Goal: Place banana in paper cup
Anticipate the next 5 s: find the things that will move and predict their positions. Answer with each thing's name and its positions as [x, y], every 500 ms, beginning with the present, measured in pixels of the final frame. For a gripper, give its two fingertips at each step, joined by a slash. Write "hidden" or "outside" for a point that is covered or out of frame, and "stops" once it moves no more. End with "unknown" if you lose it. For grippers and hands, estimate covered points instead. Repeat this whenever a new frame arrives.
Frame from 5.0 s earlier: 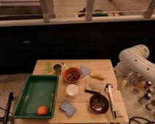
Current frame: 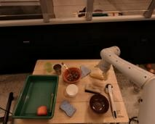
robot gripper: [105, 80]/[95, 67] [105, 80]/[95, 67] [105, 81]/[95, 68] [104, 81]/[94, 68] [104, 82]/[94, 69] [104, 82]/[94, 69] [103, 82]/[93, 70] [103, 83]/[93, 71] [103, 83]/[93, 71] stops

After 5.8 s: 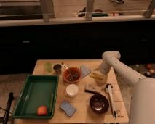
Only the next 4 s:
yellow banana: [97, 76] [98, 76] [98, 76] [99, 76] [99, 76] [100, 76] [100, 76] stops
robot gripper: [101, 83]/[93, 73] [101, 83]/[94, 73] [101, 82]/[94, 73] [102, 82]/[95, 74] [102, 81]/[96, 74] [102, 80]/[96, 74] [102, 80]/[97, 75] [102, 79]/[98, 75] [103, 79]/[99, 75]

